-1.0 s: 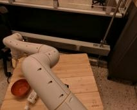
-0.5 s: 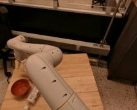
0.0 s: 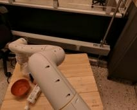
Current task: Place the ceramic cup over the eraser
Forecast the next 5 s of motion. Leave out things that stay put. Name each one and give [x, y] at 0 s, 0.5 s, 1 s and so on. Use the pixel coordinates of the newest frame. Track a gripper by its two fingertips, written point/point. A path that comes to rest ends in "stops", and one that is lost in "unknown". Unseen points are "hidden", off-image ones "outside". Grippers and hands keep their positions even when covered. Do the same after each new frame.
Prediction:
white ceramic cup: [26, 68] [26, 67] [27, 67] [32, 77] [37, 81] [41, 72] [42, 71] [43, 92] [52, 98] [55, 90] [58, 81]
robot's right gripper: [28, 66]/[20, 72] [24, 65]/[22, 66] [24, 67]/[23, 68] [28, 76]/[27, 76] [36, 83]/[35, 84] [40, 71]/[39, 72] [40, 69]/[39, 70] [42, 91]/[41, 92] [53, 96]/[52, 97] [62, 79]/[61, 80] [55, 80]/[54, 80]

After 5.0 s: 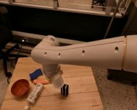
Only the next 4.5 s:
white ceramic cup: [58, 81] [55, 86] [53, 90] [53, 90] [57, 85] [66, 83] [66, 83] [66, 87] [62, 86] [62, 88]
robot's right gripper: [55, 80]/[54, 80] [47, 90]/[46, 91] [51, 88]/[50, 89] [51, 88]/[50, 88] [54, 83]/[53, 84] [64, 81]/[63, 81] [64, 81]/[63, 81] [64, 84]/[63, 84] [62, 82]/[57, 85] [68, 82]/[54, 90]

